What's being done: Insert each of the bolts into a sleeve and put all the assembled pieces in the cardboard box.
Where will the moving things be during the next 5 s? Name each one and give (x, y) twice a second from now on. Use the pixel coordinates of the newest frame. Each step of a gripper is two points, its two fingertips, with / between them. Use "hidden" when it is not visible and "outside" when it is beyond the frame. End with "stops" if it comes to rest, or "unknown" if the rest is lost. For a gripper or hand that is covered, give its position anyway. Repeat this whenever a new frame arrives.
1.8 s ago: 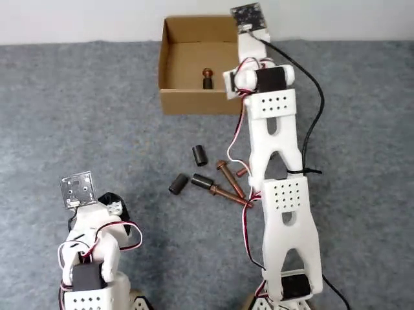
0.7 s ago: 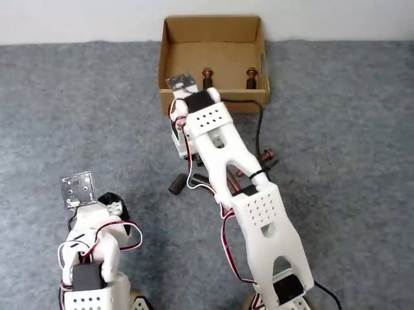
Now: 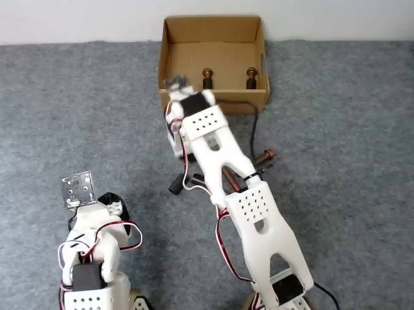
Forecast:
black sleeve: (195, 154) (197, 130) hidden hidden (318, 212) (322, 212) (322, 211) (322, 211) (322, 211) (317, 208) (303, 199)
copper bolt: (231, 179) hidden (231, 179) (231, 179) (231, 179) (231, 179) (231, 179) (231, 179) (229, 176) (226, 168) (223, 157)
copper bolt: hidden (232, 196) (232, 196) (232, 196) (232, 196) (232, 196) (232, 196) (231, 197) (221, 210) (213, 222) (213, 222)
left gripper: (105, 196)/(113, 195) (105, 196)/(113, 195) (102, 186)/(109, 185) (130, 165)/(145, 162) (168, 155)/(188, 151) (203, 161)/(221, 157) (212, 169)/(228, 164) (219, 173)/(231, 169) (221, 168)/(230, 165) (220, 158)/(229, 156) (216, 143)/(226, 141)
right gripper: (190, 156)/(202, 152) (191, 132)/(204, 127) (262, 141)/(276, 138) (292, 185)/(305, 186) (311, 212)/(325, 216) (314, 212)/(329, 216) (314, 212)/(329, 216) (314, 212)/(329, 216) (314, 212)/(329, 216) (308, 209)/(324, 213) (294, 202)/(310, 205)

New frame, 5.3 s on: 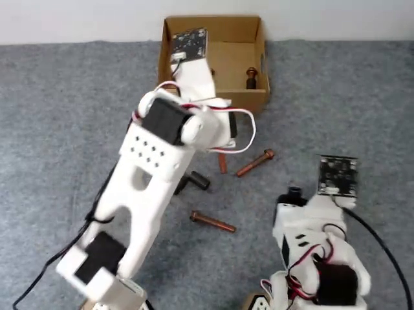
black sleeve: (294, 194) (262, 187) (250, 183) (226, 189) (208, 194) (206, 194) (206, 194) (205, 195) (207, 196) (241, 165) hidden
copper bolt: (221, 150) (194, 155) (177, 158) (169, 159) (172, 163) (181, 170) (188, 171) (196, 186) (205, 193) (242, 160) (249, 95)
left gripper: (213, 134)/(224, 132) (184, 141)/(197, 140) (165, 147)/(178, 145) (154, 150)/(169, 148) (157, 154)/(172, 152) (166, 160)/(181, 157) (175, 161)/(190, 159) (183, 179)/(197, 184) (166, 172)/(195, 182) (125, 170)/(141, 173) (111, 177)/(118, 176)
right gripper: (285, 197)/(302, 200) (254, 191)/(270, 191) (241, 187)/(257, 186) (218, 192)/(234, 187) (201, 196)/(215, 188) (196, 196)/(211, 186) (195, 197)/(210, 185) (196, 198)/(211, 186) (198, 200)/(213, 187) (231, 164)/(247, 159) (237, 97)/(254, 97)

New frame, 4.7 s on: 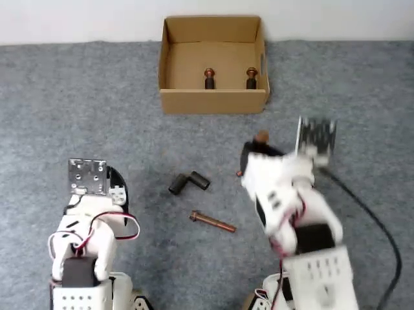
black sleeve: (257, 150) hidden hidden hidden hidden hidden hidden (232, 91) (232, 91) (232, 91) hidden
black sleeve: (199, 180) (199, 180) (199, 180) (199, 180) (199, 180) (199, 180) (199, 180) (199, 180) (199, 180) (198, 182) (215, 171)
copper bolt: (259, 143) (242, 63) (224, 55) hidden hidden hidden hidden (230, 88) (230, 88) (230, 88) hidden
left gripper: (107, 170)/(114, 170) (113, 181)/(120, 181) (108, 180)/(115, 178) (108, 183)/(116, 182) (105, 185)/(112, 184) (99, 187)/(106, 185) stops
right gripper: (248, 146)/(264, 145) (230, 65)/(247, 65) (215, 57)/(231, 56) (220, 79)/(235, 78) (221, 90)/(236, 87) (219, 92)/(237, 88) (205, 129)/(222, 122) (192, 166)/(209, 155) (191, 184)/(205, 172) (193, 188)/(203, 176) (210, 174)/(221, 167)

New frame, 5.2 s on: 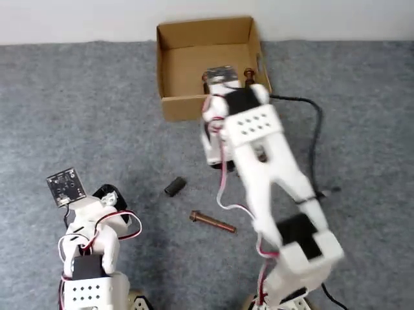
black sleeve: (224, 165) hidden hidden hidden (332, 216) (332, 216) (332, 216) (333, 214) (335, 211) (337, 208) (340, 204)
copper bolt: (256, 163) (256, 163) (256, 163) (256, 163) (256, 163) (256, 163) hidden hidden hidden hidden (226, 184)
left gripper: (103, 187)/(110, 186) (125, 177)/(135, 175) (162, 166)/(173, 168) (206, 157)/(218, 165) (236, 153)/(248, 165) (246, 155)/(258, 168) (248, 158)/(258, 170) (240, 164)/(250, 177) (229, 170)/(240, 185) (223, 173)/(235, 190) (225, 174)/(236, 188)
right gripper: (218, 167)/(230, 161) (285, 182)/(299, 182) (314, 198)/(328, 200) (321, 209)/(335, 213) (325, 216)/(339, 220) (325, 216)/(339, 220) (325, 216)/(339, 220) (326, 214)/(340, 218) (328, 211)/(342, 216) (330, 209)/(344, 213) (332, 205)/(347, 210)

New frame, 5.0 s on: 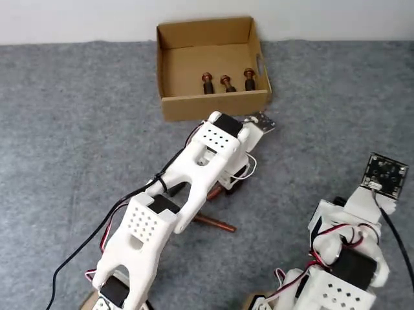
black sleeve: (340, 204) (340, 204) (334, 202) (329, 199) (311, 191) (272, 185) (239, 182) (208, 179) (194, 180) stops
copper bolt: (226, 184) (226, 183) (231, 174) (235, 164) (220, 170) (199, 179) (185, 163) (171, 151) (169, 154) (171, 158) (173, 161)
left gripper: (225, 174)/(236, 188) (230, 175)/(236, 183) (234, 164)/(241, 172) (239, 154)/(247, 162) (222, 157)/(232, 164) (198, 166)/(210, 172) (180, 153)/(193, 156) (158, 140)/(174, 139) (152, 145)/(169, 142) (154, 148)/(170, 145) (155, 151)/(172, 148)
right gripper: (332, 205)/(347, 210) (332, 205)/(347, 210) (326, 203)/(342, 207) (321, 201)/(336, 204) (303, 194)/(319, 196) (263, 190)/(280, 189) (231, 187)/(247, 184) (200, 184)/(216, 178) (185, 184)/(201, 175) (184, 185)/(200, 174) (182, 186)/(198, 174)

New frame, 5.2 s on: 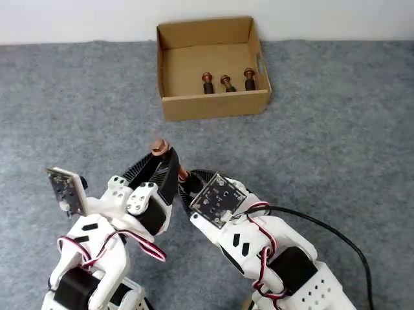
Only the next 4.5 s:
copper bolt: (173, 162) (180, 175) (187, 182) (195, 180) (222, 163) (249, 126) (233, 70) (198, 70) hidden hidden
left gripper: (156, 152)/(172, 149) (166, 169)/(182, 168) (173, 175)/(192, 180) (163, 169)/(187, 175) (133, 172)/(151, 175) (106, 184)/(114, 184) (110, 192)/(117, 191) (111, 193)/(118, 192) (109, 193)/(116, 192) (93, 195)/(101, 194)
right gripper: (182, 186)/(198, 174) (183, 187)/(197, 175) (184, 188)/(198, 174) (187, 185)/(203, 171) (211, 167)/(228, 158) (237, 131)/(254, 129) (224, 79)/(240, 77) (193, 79)/(207, 74) (184, 87)/(198, 82) (179, 91)/(197, 85)

